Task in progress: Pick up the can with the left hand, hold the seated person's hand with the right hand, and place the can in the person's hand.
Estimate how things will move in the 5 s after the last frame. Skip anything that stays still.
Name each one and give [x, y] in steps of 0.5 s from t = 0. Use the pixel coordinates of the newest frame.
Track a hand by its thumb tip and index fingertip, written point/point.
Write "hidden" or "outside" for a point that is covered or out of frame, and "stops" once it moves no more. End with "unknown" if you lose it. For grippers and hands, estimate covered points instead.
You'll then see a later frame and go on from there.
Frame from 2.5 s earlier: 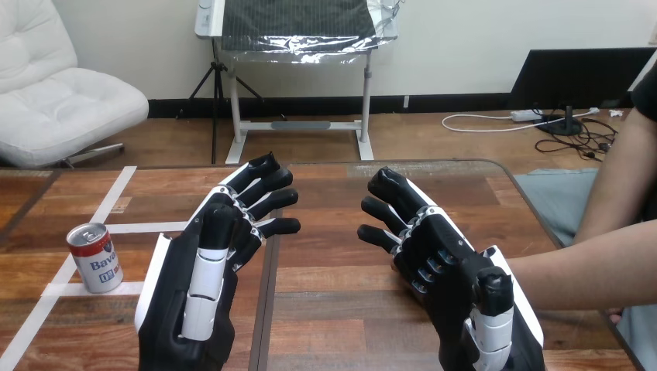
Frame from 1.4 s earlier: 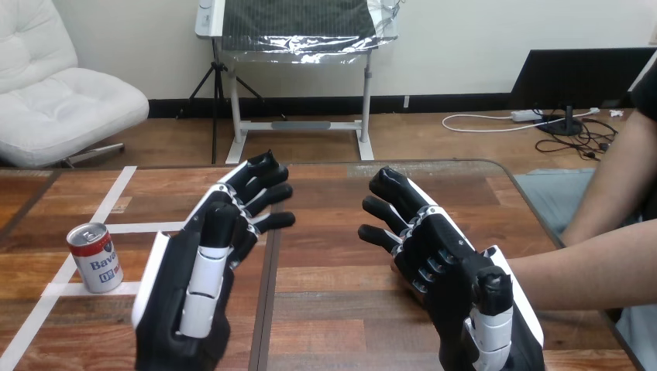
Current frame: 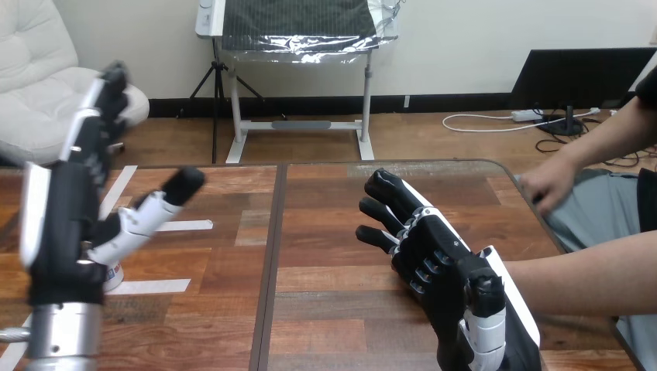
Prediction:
left robot hand: [198, 175]/[119, 67] [180, 174]/[80, 64] [166, 181]/[57, 70] [152, 187]/[45, 84] [138, 195]/[33, 103] [127, 209]/[26, 124] [123, 213]/[26, 138] [133, 213]/[45, 146] [140, 210]/[56, 149] [146, 207]/[67, 153] [148, 211]/[69, 160]
human hand on the right: [538, 211]/[520, 195] [518, 183]/[503, 169] stops

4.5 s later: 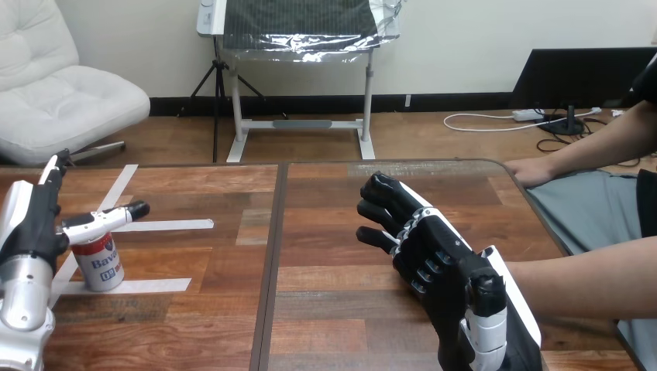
left robot hand: [146, 207]/[67, 153] [148, 211]/[69, 160] [150, 217]/[72, 168] [148, 228]/[75, 182] [141, 244]/[70, 203] [141, 255]/[78, 216] [139, 261]/[81, 220] [134, 260]/[82, 220] [127, 258]/[83, 220] [122, 256]/[84, 220] [121, 253]/[85, 221]
right robot hand: [487, 278]/[366, 182] [488, 277]/[366, 182] [489, 276]/[367, 181] [493, 275]/[368, 177] [497, 275]/[369, 174] [497, 279]/[369, 176] [499, 280]/[369, 177] stops

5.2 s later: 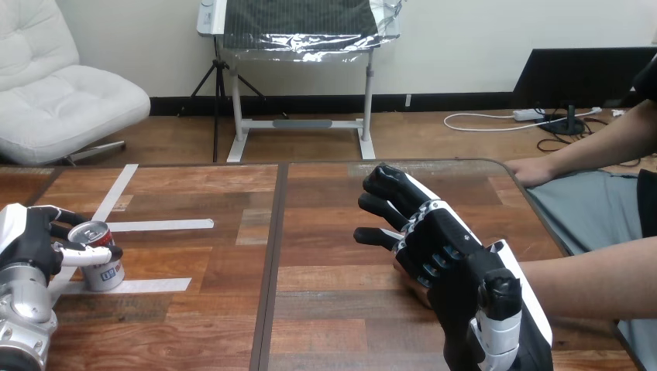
red and white drink can: [95, 258] [95, 258] [95, 258] [96, 258] [97, 257] [100, 258] [103, 258] [106, 257] [107, 254] [110, 245] [117, 223]
left robot hand: [120, 252]/[85, 221] [120, 253]/[84, 223] [119, 257]/[81, 225] [120, 260]/[80, 226] [121, 261]/[80, 226] [124, 261]/[83, 226] [127, 261]/[85, 226] [130, 260]/[88, 225] [131, 257]/[90, 223] [135, 247]/[90, 217] [142, 226]/[97, 196]
right robot hand: [502, 280]/[370, 174] [505, 279]/[370, 173] [508, 278]/[372, 172] [509, 278]/[372, 173] [512, 279]/[374, 175] [516, 277]/[375, 174] [517, 276]/[377, 174] [518, 275]/[378, 174] [518, 275]/[378, 174] [513, 277]/[375, 173] [504, 280]/[372, 173]

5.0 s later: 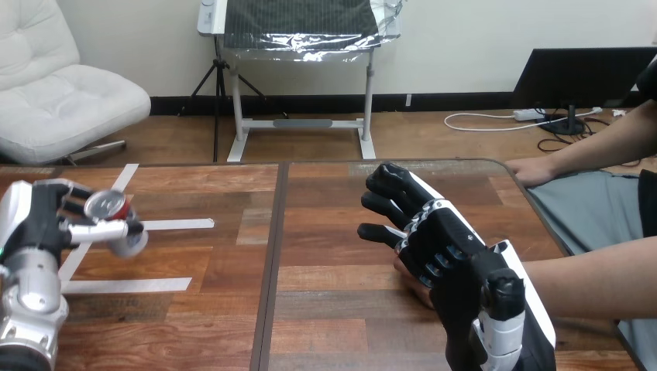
red and white drink can: [117, 223] [130, 194] [143, 166] [156, 167] [171, 163] [186, 158] [190, 162] [194, 168] stops
left robot hand: [142, 226]/[97, 196] [155, 201]/[110, 164] [168, 175]/[123, 132] [183, 177]/[139, 131] [196, 174]/[155, 125] [210, 171]/[171, 119] [216, 176]/[176, 121] [219, 183]/[180, 127] stops
right robot hand: [504, 280]/[372, 173] [490, 277]/[372, 176] [473, 274]/[373, 180] [465, 265]/[385, 168] [469, 239]/[410, 139] [472, 213]/[435, 110] [457, 232]/[439, 119] [448, 253]/[441, 138] [453, 269]/[444, 158] [460, 286]/[448, 183] [467, 301]/[450, 202]

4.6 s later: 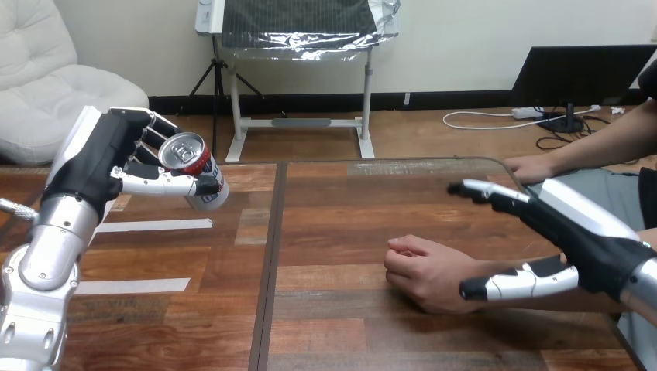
red and white drink can: [194, 171] [195, 172] [195, 172] [196, 172] [196, 172] [194, 172] [193, 173] [194, 176] [194, 181] [195, 185] [195, 189]
left robot hand: [218, 187]/[182, 131] [218, 187]/[182, 131] [219, 187]/[182, 131] [220, 187]/[183, 131] [219, 186]/[183, 131] [217, 186]/[180, 131] [217, 188]/[180, 132] [217, 191]/[180, 136] [217, 195]/[182, 141] [218, 200]/[183, 146] [218, 203]/[183, 150]
right robot hand: [462, 290]/[449, 189] [468, 304]/[451, 206] [475, 318]/[454, 222] [481, 331]/[458, 237] [488, 337]/[458, 244] [497, 340]/[460, 247] [504, 340]/[463, 249] [507, 336]/[467, 247] [508, 331]/[472, 243] [509, 326]/[477, 239] [508, 321]/[480, 235]

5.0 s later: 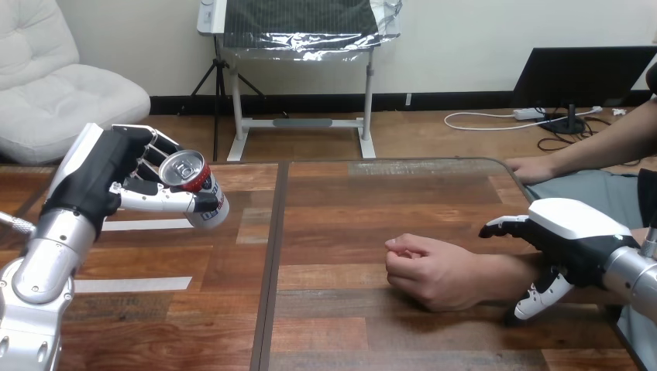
right robot hand: [508, 321]/[480, 235] [507, 320]/[483, 237] [507, 322]/[485, 241] [513, 326]/[488, 247] [517, 326]/[493, 251] [518, 325]/[496, 253] [518, 322]/[501, 255] stops
human hand on the left: [386, 243]/[399, 257] [387, 241]/[400, 256] [389, 240]/[401, 254] [392, 237]/[403, 251] [394, 235]/[403, 249] stops

